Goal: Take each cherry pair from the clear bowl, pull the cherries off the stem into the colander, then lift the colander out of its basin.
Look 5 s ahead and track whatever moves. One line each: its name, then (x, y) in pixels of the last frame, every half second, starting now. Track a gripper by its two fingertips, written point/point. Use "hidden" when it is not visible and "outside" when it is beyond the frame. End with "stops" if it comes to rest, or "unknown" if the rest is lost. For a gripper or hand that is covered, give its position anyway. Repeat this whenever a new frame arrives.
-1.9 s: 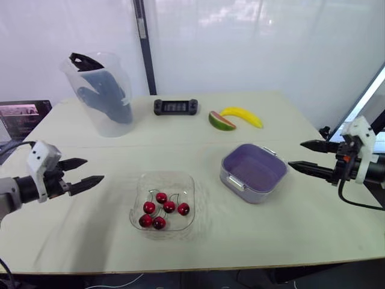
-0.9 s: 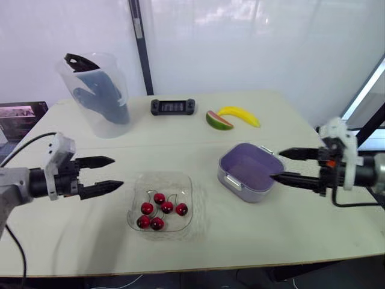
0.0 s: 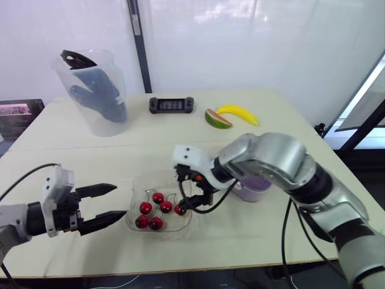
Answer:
red cherry: (158, 198) (154, 199) (155, 199) (155, 197) (156, 195) (157, 193) (148, 136) (154, 130) (151, 128) (148, 131) (146, 136)
red cherry: (146, 208) (142, 209) (143, 209) (144, 208) (145, 208) (147, 207) (132, 144) (138, 140) (136, 135) (135, 137) (134, 140)
forked green cherry stem: (149, 194) (146, 196) (146, 196) (147, 194) (147, 193) (148, 192) (136, 126) (143, 120) (142, 117) (141, 119) (141, 123)
left gripper: (117, 187)/(127, 211) (107, 189)/(119, 212) (98, 190)/(112, 213) (98, 185)/(113, 206) (99, 180)/(113, 200) (99, 175)/(114, 193) (93, 122)/(111, 128) (122, 109)/(133, 114) (137, 108)/(142, 110) (141, 107)/(144, 109) (145, 108)/(147, 110)
right gripper: (178, 182)/(179, 207) (150, 190)/(151, 211) (149, 191)/(147, 204) (151, 190)/(150, 202) (153, 189)/(153, 200) (156, 188)/(156, 199) (149, 129)/(147, 143) (154, 122)/(149, 134) (153, 120)/(147, 135) (157, 121)/(148, 145) (168, 123)/(158, 151)

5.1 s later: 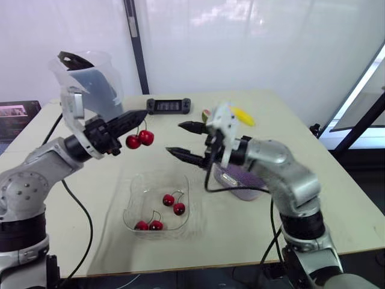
red cherry: (146, 138) (154, 147) (156, 150) (161, 153) (171, 167) (180, 181) (213, 157) (245, 165) (241, 162) stops
red cherry: (134, 141) (141, 150) (144, 153) (146, 156) (145, 156) (143, 155) (142, 157) (142, 161) (145, 159) (153, 153) (158, 149)
forked green cherry stem: (141, 125) (151, 133) (154, 136) (156, 140) (155, 141) (155, 141) (153, 142) (154, 147) (156, 144) (163, 137) (168, 133)
left gripper: (146, 110)/(148, 111) (157, 120)/(159, 121) (160, 123)/(161, 125) (162, 127)/(163, 128) (163, 127)/(164, 128) (164, 126)/(165, 128) (162, 127)/(164, 128) (162, 132)/(164, 134) (165, 129)/(167, 131) (171, 121)/(173, 123) (175, 117)/(177, 118)
right gripper: (177, 125)/(165, 148) (163, 137)/(151, 149) (161, 143)/(147, 152) (165, 148)/(154, 156) (173, 161)/(164, 170) (182, 175)/(174, 185) (215, 151)/(208, 162) (245, 155)/(242, 167) (235, 133)/(227, 155) (192, 140)/(181, 157) (166, 144)/(153, 157)

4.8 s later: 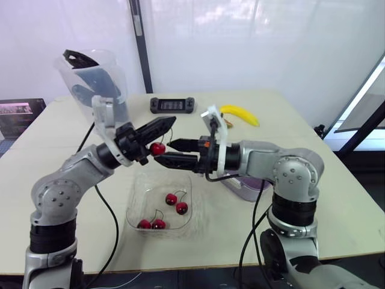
red cherry: (157, 149) (158, 150) (160, 150) (165, 153) (174, 176) (179, 186) (248, 157) (250, 175) (252, 177) (254, 178) (255, 179)
forked green cherry stem: (167, 132) (169, 133) (170, 134) (173, 136) (173, 137) (173, 136) (162, 147) (159, 151) (120, 182) (81, 214) (56, 234)
left gripper: (174, 117)/(176, 118) (177, 117)/(178, 118) (177, 117)/(179, 119) (180, 120)/(181, 122) (181, 119)/(183, 121) (180, 118)/(182, 119) (169, 130)/(171, 131) (168, 135)/(170, 137) (126, 166)/(128, 168) (84, 198)/(86, 199) (68, 208)/(71, 212)
right gripper: (167, 144)/(153, 158) (164, 144)/(152, 155) (165, 146)/(152, 154) (171, 149)/(159, 158) (179, 171)/(169, 182) (183, 179)/(175, 191) (251, 153)/(247, 163) (253, 151)/(244, 170) (228, 151)/(223, 173) (202, 152)/(201, 176) (191, 152)/(191, 178)

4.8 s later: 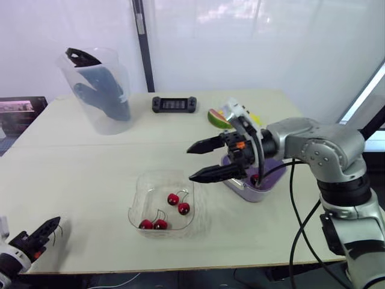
red cherry: (256, 179) (255, 179) (254, 179) (253, 179) (253, 179) (251, 178) (250, 177) (250, 176) stops
forked green cherry stem: (58, 232) (54, 236) (51, 239) stops
red cherry: (183, 208) (182, 209) (180, 209) (179, 210) (179, 210) (179, 210) (177, 209) (179, 205) (174, 210) (160, 171) (162, 147)
red cherry: (173, 199) (171, 200) (169, 200) (168, 200) (168, 200) (168, 200) (167, 200) (168, 201) (164, 196) (144, 166) (148, 146)
forked green cherry stem: (183, 194) (181, 195) (179, 195) (177, 196) (177, 196) (177, 196) (177, 196) hidden hidden (151, 155) (153, 133)
left gripper: (59, 217)/(61, 218) (82, 195)/(86, 203) (104, 173)/(112, 188) (119, 161)/(128, 182) (102, 189)/(109, 212) (101, 190)/(111, 214) (105, 189)/(116, 213) (106, 190)/(117, 213) (110, 181)/(121, 204) (112, 146)/(124, 163) (128, 120)/(139, 130)
right gripper: (186, 152)/(188, 178) (197, 152)/(196, 178) (208, 153)/(203, 177) (209, 156)/(203, 180) (174, 172)/(172, 196) (166, 189)/(164, 218) (170, 197)/(169, 223) (177, 199)/(176, 216) (173, 203)/(174, 215) (160, 165)/(159, 176) (158, 143)/(160, 151)

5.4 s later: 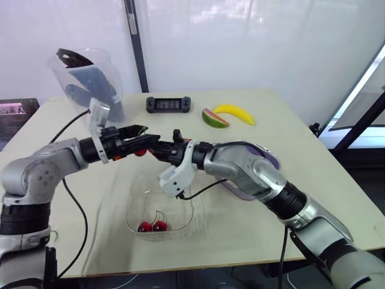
red cherry: (154, 149) (165, 148) (174, 148) (173, 151) (170, 154) (170, 157) (175, 143) (184, 153) (184, 155) (184, 155) (188, 156)
red cherry: (140, 150) (152, 152) (161, 155) (160, 159) (156, 163) (156, 163) (161, 151) (168, 159) (169, 161) stops
forked green cherry stem: (144, 135) (154, 139) (162, 142) (160, 146) (156, 149) (156, 149) (158, 138) (166, 146) (167, 148) (167, 147) (170, 148)
left gripper: (148, 128)/(161, 137) (153, 129)/(166, 138) (159, 131)/(170, 139) (165, 134)/(171, 138) (165, 140)/(167, 141) (165, 140)/(167, 142) (167, 126)/(168, 128) (176, 134)/(178, 135) (177, 135)/(179, 137) stops
right gripper: (150, 144)/(152, 153) (162, 145)/(161, 151) (171, 146)/(168, 151) (170, 149)/(167, 154) (167, 152)/(165, 157) (164, 152)/(173, 161) (188, 127)/(186, 161) (182, 137)/(178, 163) (181, 147)/(179, 162) (183, 149)/(179, 161) (187, 149)/(183, 162)

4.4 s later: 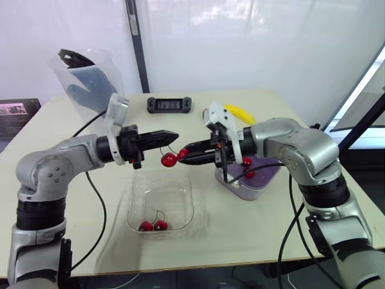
red cherry: (183, 155) (187, 156) (191, 157) (199, 160) (211, 164) (219, 165) (226, 167) (233, 168) stops
red cherry: (169, 160) (171, 161) (172, 163) (172, 161) (170, 157) (169, 155) (169, 154) (169, 153) (172, 154) (175, 156) (180, 157)
forked green cherry stem: (167, 146) (170, 148) (173, 149) (173, 147) (171, 144) (171, 143) (170, 142) (170, 141) (172, 142) (176, 143) (178, 144)
right gripper: (182, 149)/(178, 161) (187, 149)/(182, 162) (191, 150)/(186, 162) (200, 153)/(195, 165) (211, 157)/(206, 169) (210, 148)/(205, 164) (206, 136)/(201, 156) (202, 124)/(197, 149) (186, 135)/(181, 155) (171, 149)/(166, 163) (174, 151)/(170, 162)

